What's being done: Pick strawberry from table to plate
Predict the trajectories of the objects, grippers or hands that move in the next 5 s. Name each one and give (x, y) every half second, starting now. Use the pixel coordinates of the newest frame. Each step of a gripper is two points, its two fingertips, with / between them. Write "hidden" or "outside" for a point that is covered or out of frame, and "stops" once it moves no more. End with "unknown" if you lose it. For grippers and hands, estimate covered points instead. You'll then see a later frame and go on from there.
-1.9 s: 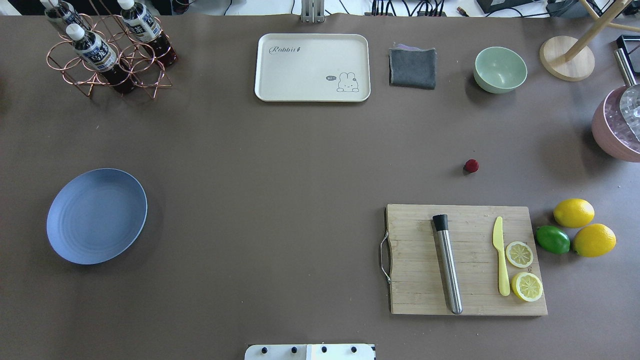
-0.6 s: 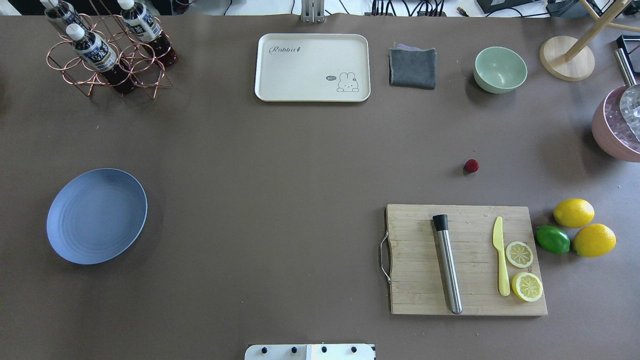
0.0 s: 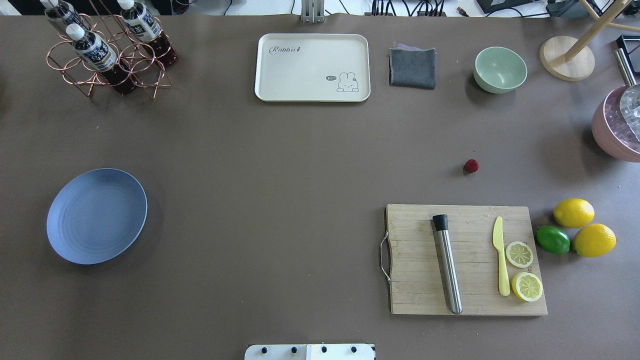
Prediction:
blue plate: (97, 216) (97, 216) (97, 216) (97, 216) (97, 216) (97, 216) (97, 216) (99, 215) (124, 203) (181, 157) (262, 144)
robot's left gripper: outside outside outside outside (0, 187)/(27, 189) (36, 195)/(61, 195) (54, 195)/(77, 196) (64, 197)/(80, 197) (82, 194)/(83, 194) (129, 163)/(130, 163) (209, 146)/(210, 146)

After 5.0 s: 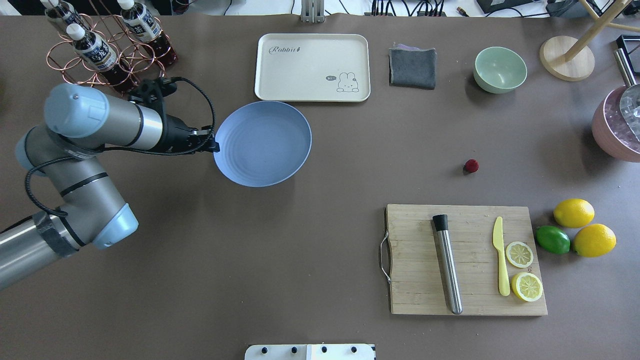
blue plate: (263, 144) (300, 150) (311, 164) (315, 172) stops
robot's left gripper: (210, 147)/(211, 146) (254, 154)/(255, 154) (262, 166)/(263, 166) (259, 170)/(262, 170) (196, 150)/(226, 148) (96, 131)/(128, 137) outside outside outside stops
robot's right gripper: outside outside outside outside outside (546, 124)/(584, 128) (476, 139)/(512, 143) (459, 153)/(495, 156) (458, 162)/(490, 164) (456, 164)/(485, 165) (454, 163)/(480, 165)

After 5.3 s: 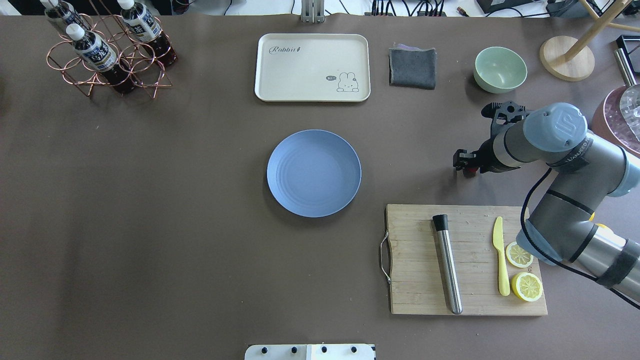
red strawberry: (471, 166) (471, 166) hidden hidden hidden hidden hidden hidden (312, 176) stops
robot's right gripper: (456, 167)/(479, 169) (454, 169)/(472, 172) (440, 162)/(452, 164) (383, 160)/(395, 164) (327, 164)/(338, 170) (307, 168)/(317, 174) (303, 180)/(313, 186) (296, 165)/(321, 179) (309, 141)/(344, 158) (419, 108)/(458, 116) (560, 109)/(603, 106)

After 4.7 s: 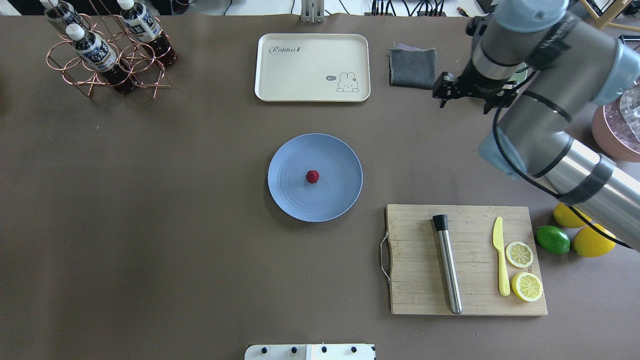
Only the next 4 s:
robot's right gripper: (487, 104)/(528, 106) (609, 117)/outside outside outside outside outside outside stops

